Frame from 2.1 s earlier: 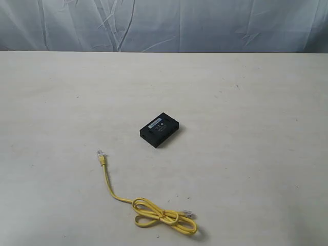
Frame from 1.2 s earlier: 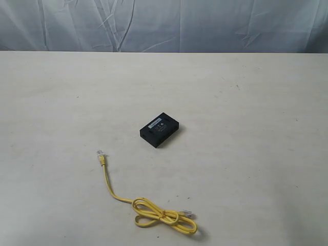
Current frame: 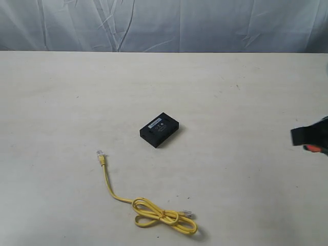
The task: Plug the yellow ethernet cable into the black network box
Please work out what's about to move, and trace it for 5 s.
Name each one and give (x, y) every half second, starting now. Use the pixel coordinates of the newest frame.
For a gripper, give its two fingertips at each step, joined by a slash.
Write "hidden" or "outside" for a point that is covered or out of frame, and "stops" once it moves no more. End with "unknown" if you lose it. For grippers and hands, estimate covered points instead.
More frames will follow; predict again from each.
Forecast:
yellow ethernet cable: (153, 207) (153, 207) (153, 207) (153, 207) (161, 193) (202, 186) (251, 180) (252, 178) (243, 171) (240, 168) (238, 166)
robot's left gripper: outside outside outside outside outside outside outside outside (107, 96)/(107, 96) (143, 115)/(143, 115) (147, 122)/(147, 122)
robot's right gripper: (308, 143)/(308, 143) (174, 174)/(174, 174) (97, 177)/(110, 169) (96, 173)/(111, 166) (105, 168)/(106, 167) (160, 150)/(161, 149) (207, 157)/(209, 156) (193, 158)/(194, 157) (185, 154)/(186, 153) (183, 159)/(184, 158) (180, 156)/(181, 155)

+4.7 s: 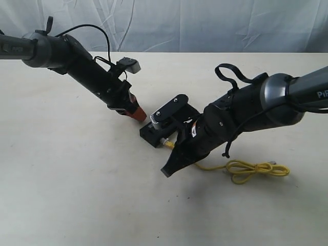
robot's left gripper: (146, 120)/(146, 121) (148, 123)/(148, 123) (148, 126)/(148, 126) (145, 126)/(145, 126) (93, 74)/(94, 74) outside outside stops
robot's right gripper: (181, 156)/(182, 155) (180, 155)/(180, 154) (177, 152)/(178, 151) (169, 148)/(176, 144) (180, 137)/(182, 137) (238, 84)/(238, 84) (294, 95)/(294, 95) (298, 90)/(298, 90) outside outside outside

